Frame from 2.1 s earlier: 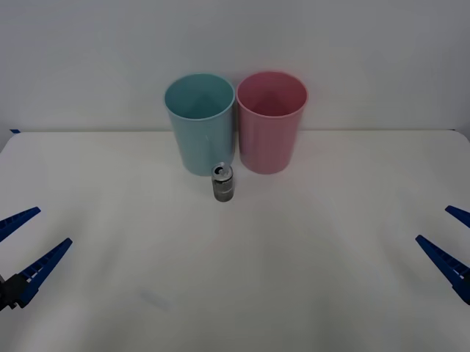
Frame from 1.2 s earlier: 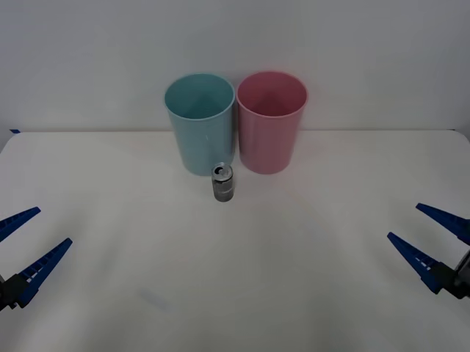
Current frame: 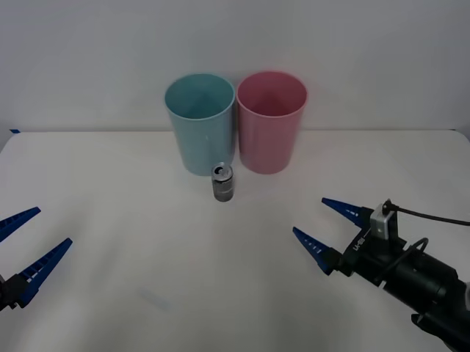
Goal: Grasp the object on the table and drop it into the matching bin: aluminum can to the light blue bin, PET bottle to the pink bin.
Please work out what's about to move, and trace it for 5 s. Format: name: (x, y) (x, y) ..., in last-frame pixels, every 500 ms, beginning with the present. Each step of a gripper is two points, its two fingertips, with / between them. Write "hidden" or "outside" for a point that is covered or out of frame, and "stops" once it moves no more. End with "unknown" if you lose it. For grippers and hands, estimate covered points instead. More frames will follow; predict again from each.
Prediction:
aluminum can: (222, 182) (222, 182) (222, 182) (222, 182) (222, 182) (222, 182) (223, 182) (226, 182) (236, 180) (251, 177) (255, 160)
robot's right gripper: (298, 227)/(324, 201) (273, 223)/(300, 197) (250, 212)/(277, 188) (232, 205)/(259, 182) (220, 197)/(247, 176) (207, 191)/(235, 171) (212, 187)/(230, 174) (222, 180)/(223, 180) (233, 176)/(234, 176) (251, 177)/(252, 176) (256, 159)/(257, 158)

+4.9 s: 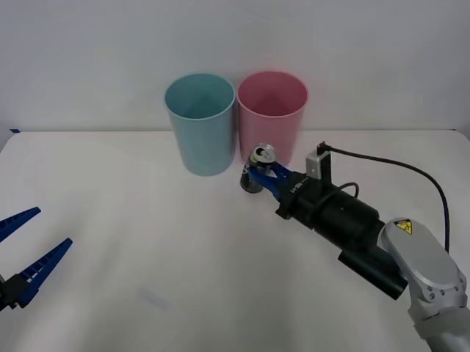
aluminum can: (257, 169) (249, 138) (241, 107) (225, 82) (207, 62) hidden hidden hidden hidden hidden hidden
robot's right gripper: (256, 165)/(257, 165) (255, 139)/(256, 139) (240, 105)/(241, 104) (221, 76)/(222, 76) (202, 56)/(203, 55) (194, 53)/(195, 52) (183, 58)/(208, 47) (192, 71)/(227, 51) (216, 93)/(250, 70) (260, 123)/(294, 98) (300, 154)/(335, 127)

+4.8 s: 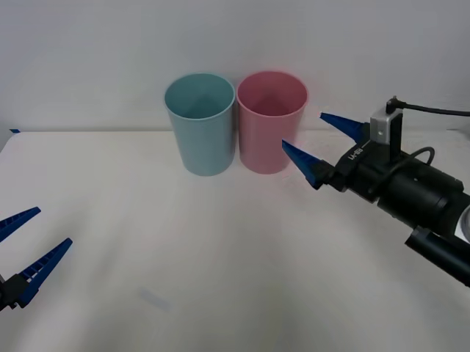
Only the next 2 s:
robot's right gripper: (286, 141)/(321, 116) (314, 174)/(349, 145) (334, 208)/(366, 178) (359, 234)/(389, 203) (376, 248)/(406, 217)

